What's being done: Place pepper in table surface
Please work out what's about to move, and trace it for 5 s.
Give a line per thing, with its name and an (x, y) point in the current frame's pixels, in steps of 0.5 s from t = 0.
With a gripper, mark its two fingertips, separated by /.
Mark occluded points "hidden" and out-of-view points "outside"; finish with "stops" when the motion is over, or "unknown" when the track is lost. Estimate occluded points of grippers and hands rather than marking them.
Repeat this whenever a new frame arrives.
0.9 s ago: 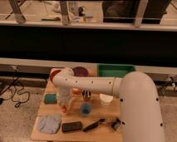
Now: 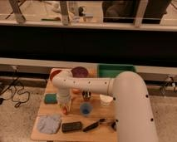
robot's right gripper: (65, 110)/(64, 110) (65, 111)/(64, 111) (69, 111)/(61, 110) (70, 111)/(60, 110) (70, 111)/(60, 110) (70, 111)/(60, 110) (70, 111)/(60, 110) (70, 111)/(60, 110) (73, 111)/(57, 109) (74, 111)/(56, 109) (74, 111)/(56, 109)

